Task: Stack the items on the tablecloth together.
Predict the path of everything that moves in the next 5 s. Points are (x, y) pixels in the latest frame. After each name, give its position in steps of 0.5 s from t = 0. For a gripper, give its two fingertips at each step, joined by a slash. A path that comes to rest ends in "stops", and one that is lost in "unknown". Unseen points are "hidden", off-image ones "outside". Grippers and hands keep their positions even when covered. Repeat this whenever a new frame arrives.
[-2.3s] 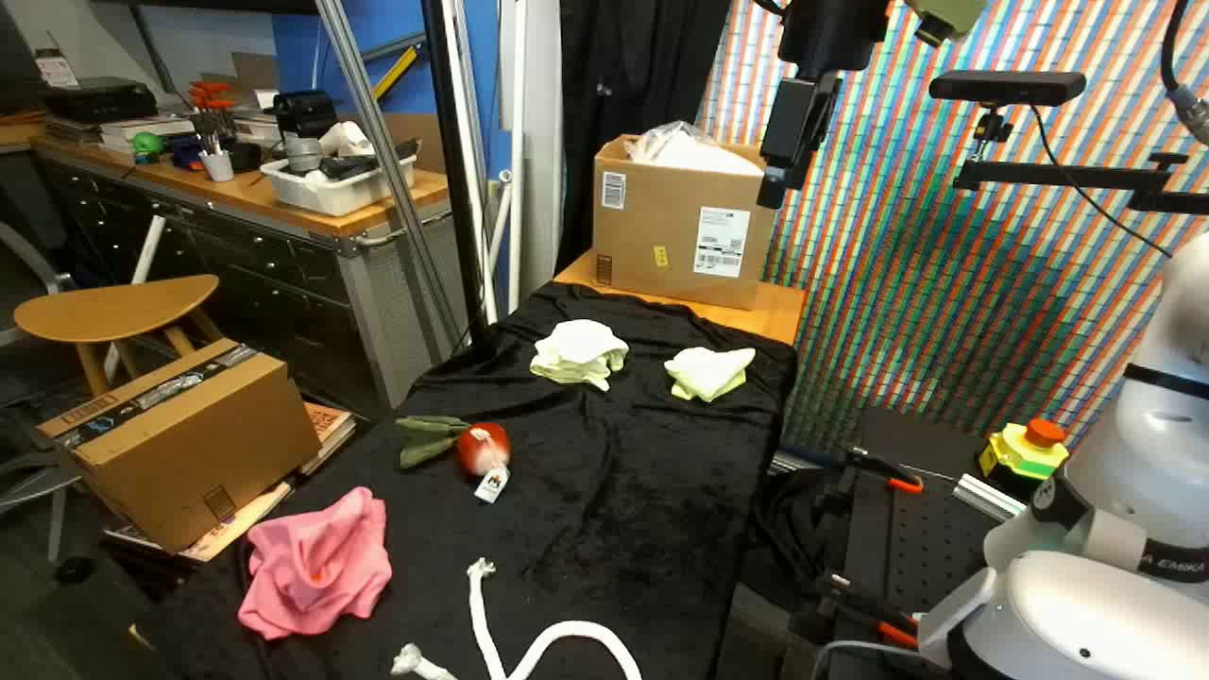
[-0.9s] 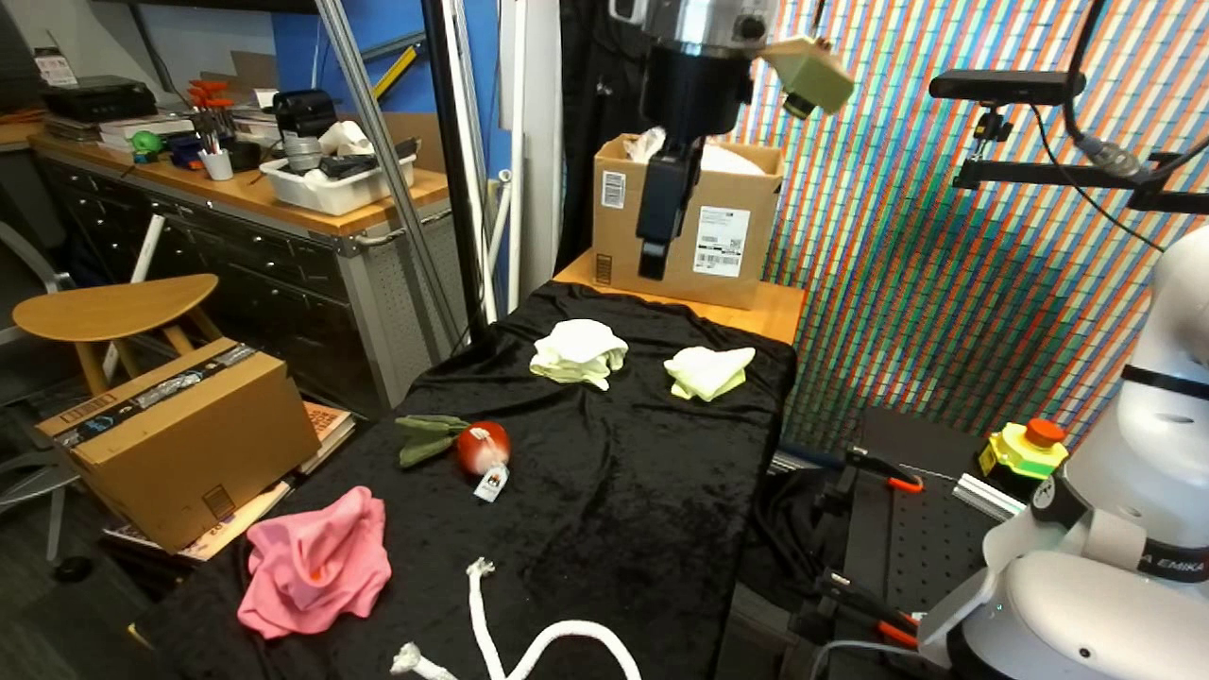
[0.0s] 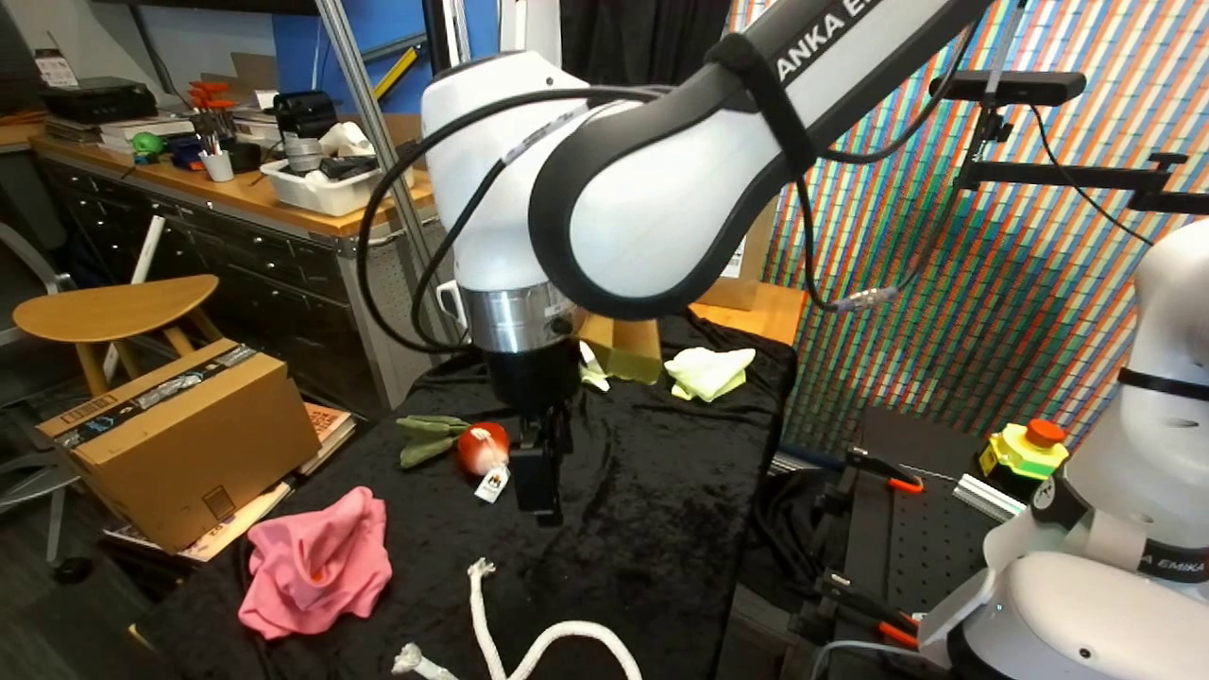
white rope: (514, 646) (514, 646) (514, 646) hidden hidden (514, 646) (514, 646) (514, 646) (514, 646) (514, 633) (516, 594)
gripper: (562, 449)/(551, 515) (525, 563)/(518, 655) (467, 664)/outside outside (427, 661)/outside (428, 621)/outside (444, 595)/outside (443, 593)/outside (458, 596)/(444, 674) (465, 619)/(460, 641) (456, 570)/(453, 580)

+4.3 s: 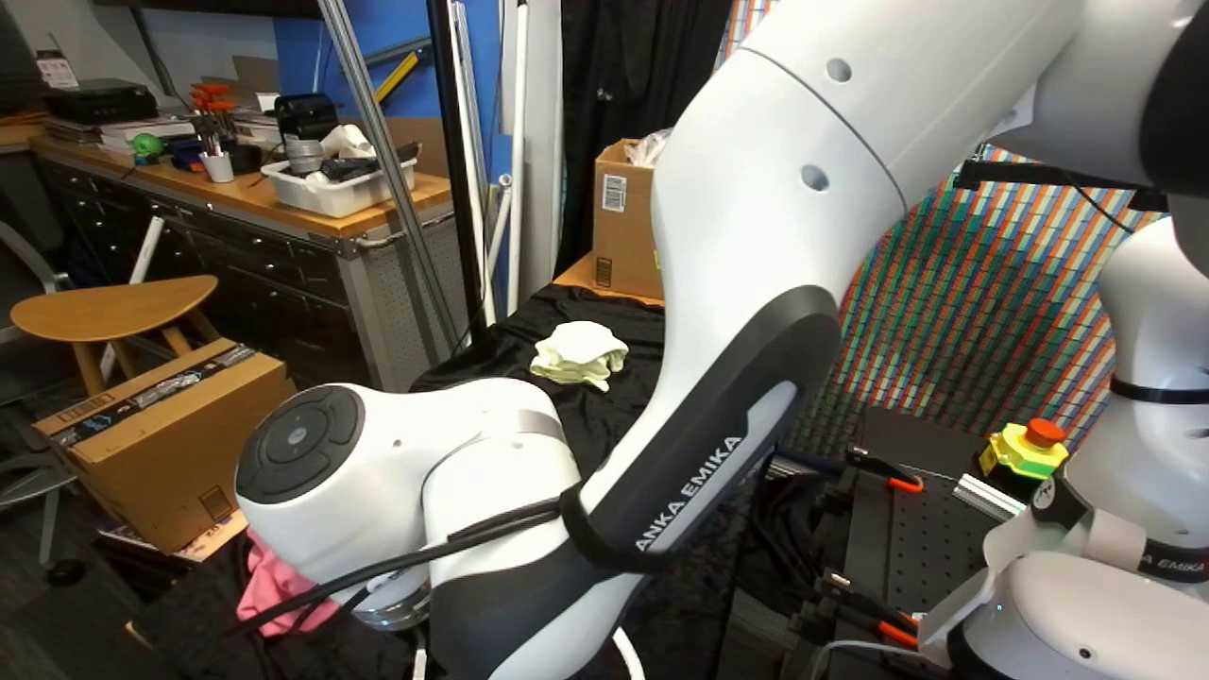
white rope: (514, 646) (515, 607) (517, 567) (515, 505) (534, 432) (562, 367) (576, 334) (596, 312) (610, 282) (624, 253) (619, 277)
gripper: (464, 610)/(457, 652) (463, 606)/(461, 616) (445, 456)/(441, 464) (479, 301)/(473, 306) (551, 215)/(544, 218) (598, 172)/(591, 174) (629, 139)/(622, 139) (652, 113)/(645, 112) (662, 88)/(655, 86) (662, 61)/(656, 59) (635, 85)/(628, 83)

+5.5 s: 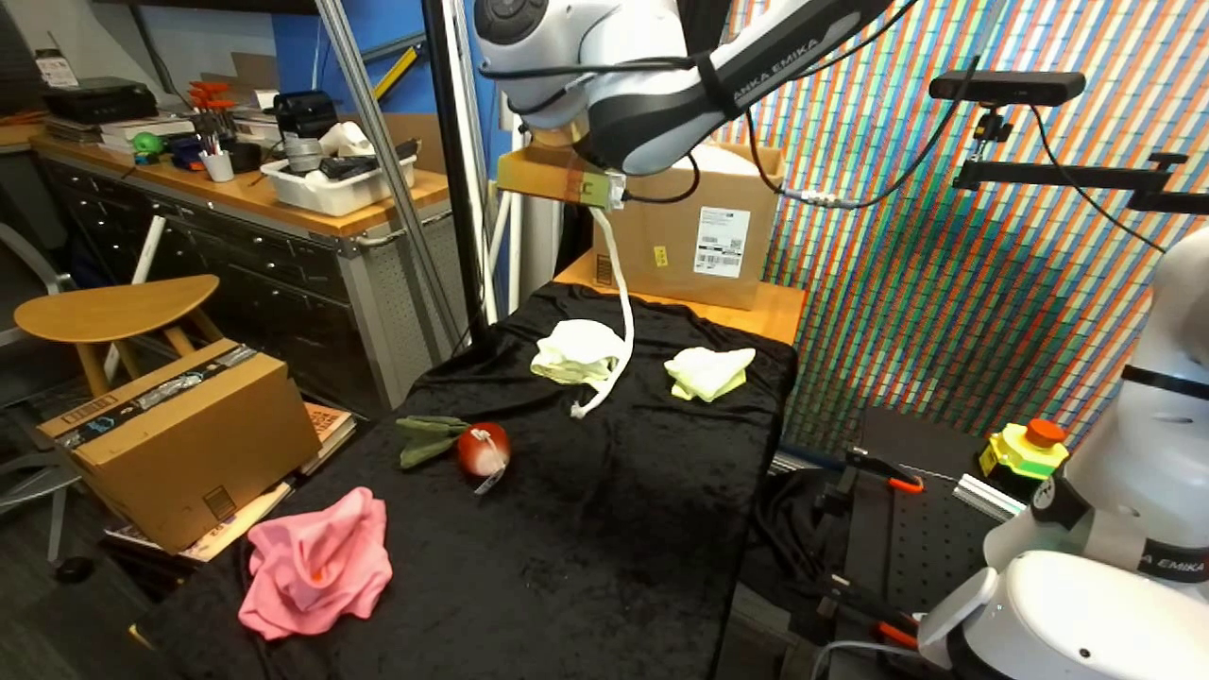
white rope: (610, 312) (595, 350) (590, 365) (591, 373) stops
gripper: (590, 169)/(583, 168) (546, 250)/(540, 250) (527, 309)/(521, 309) (561, 368)/(555, 370) (600, 394)/(587, 399) (620, 375)/(581, 388) (639, 312)/(591, 324) (681, 324)/(633, 337) (727, 356)/(678, 369) (740, 371)/(691, 381) (738, 379)/(689, 386)

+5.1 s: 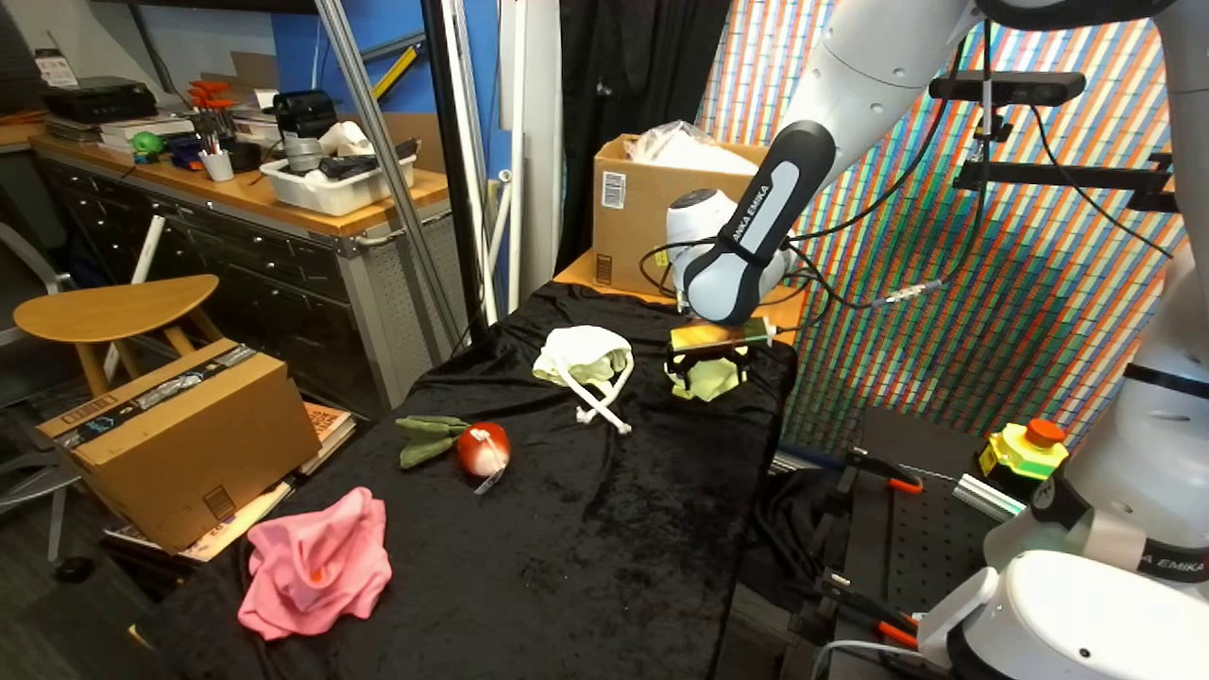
light yellow cloth: (708, 372) (708, 369) (707, 362) (697, 350) (660, 328) (620, 311) (599, 332) (591, 350) (587, 354) (569, 374) (557, 387)
gripper: (737, 379)/(690, 386) (731, 377)/(687, 380) (709, 368)/(692, 369) (688, 345)/(681, 345) (660, 292)/(653, 291) (608, 278)/(601, 277) (576, 318)/(569, 318) (594, 346)/(572, 347) (601, 328)/(552, 333) (572, 308)/(520, 318) (543, 348)/(489, 368)

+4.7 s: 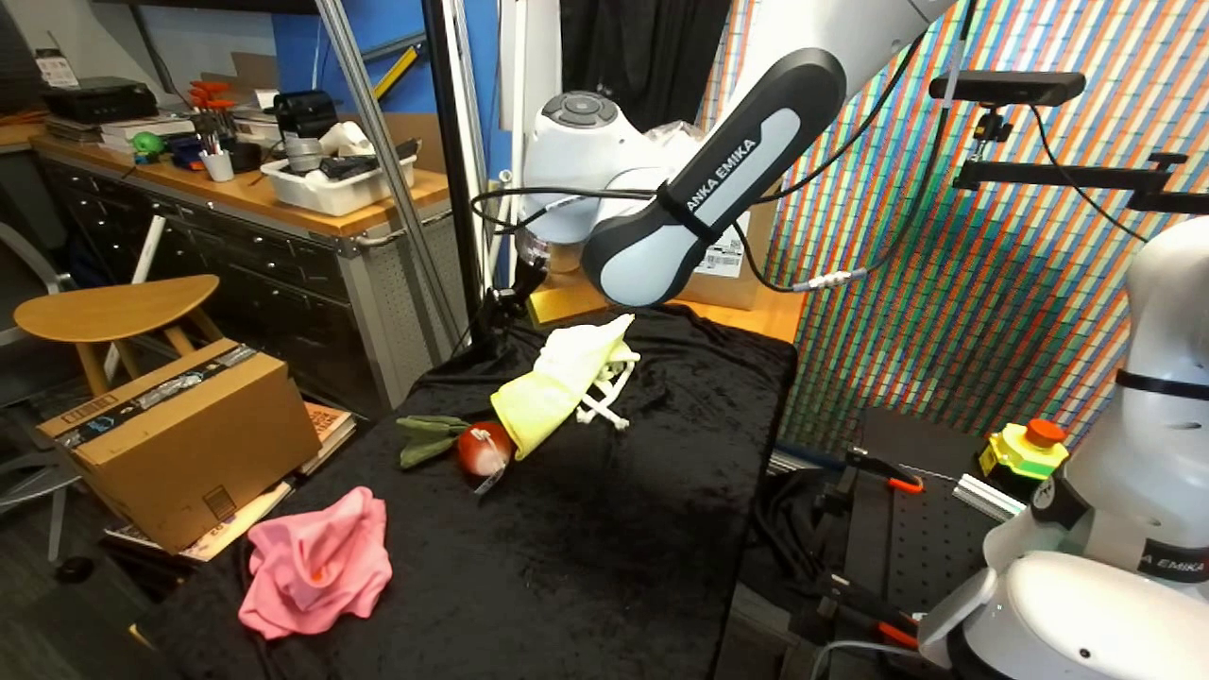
red plush radish: (463, 448) (463, 448) (463, 448) (463, 448) (463, 448) (463, 447) (464, 445) (465, 438) (488, 408) (529, 387) (556, 386)
gripper: (557, 323)/(504, 337) (534, 369)/(482, 395) (521, 405)/(473, 438) (507, 406)/(461, 440) (501, 404)/(455, 436) (503, 421)/(457, 453) (500, 429)/(470, 451) (490, 433)/(480, 440) (502, 401)/(494, 406) (552, 374)/(544, 377) (579, 387)/(572, 390)

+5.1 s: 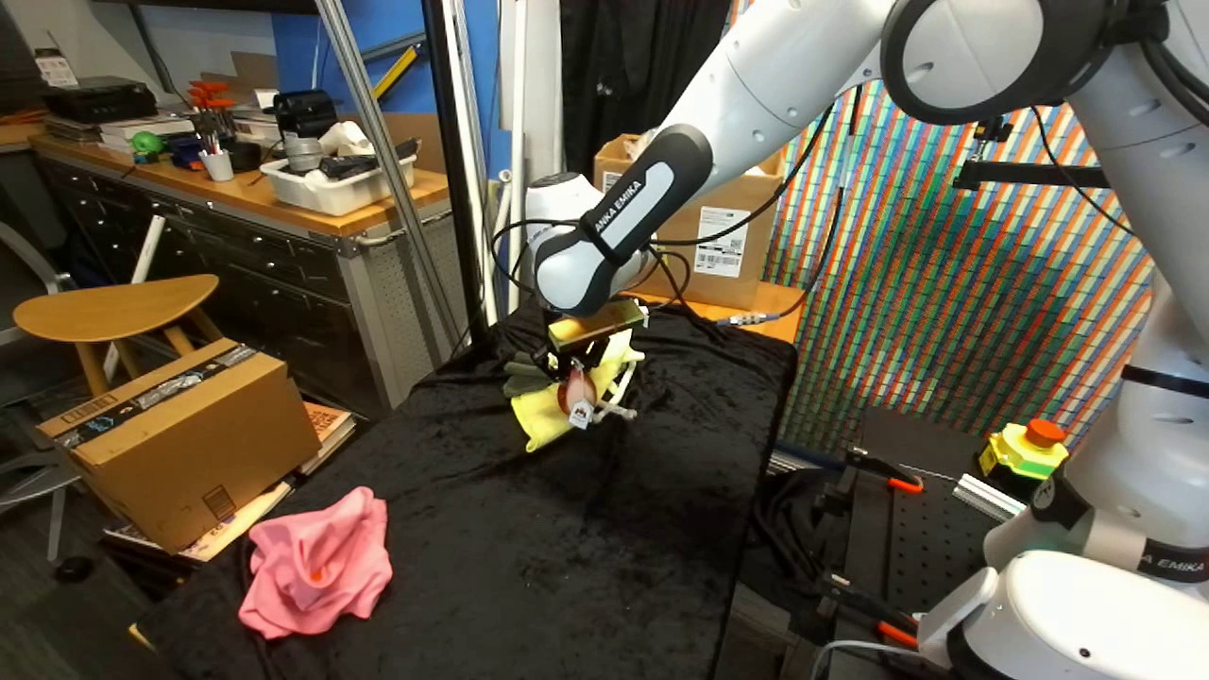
gripper: (581, 387)/(571, 391) (598, 383)/(561, 396) (596, 364)/(550, 379) (568, 337)/(520, 355) (521, 350)/(472, 384) (477, 392)/(438, 445) (432, 420)/(397, 482) (382, 465)/(339, 532) (349, 512)/(309, 590) (325, 526)/(287, 608) (335, 517)/(298, 594)

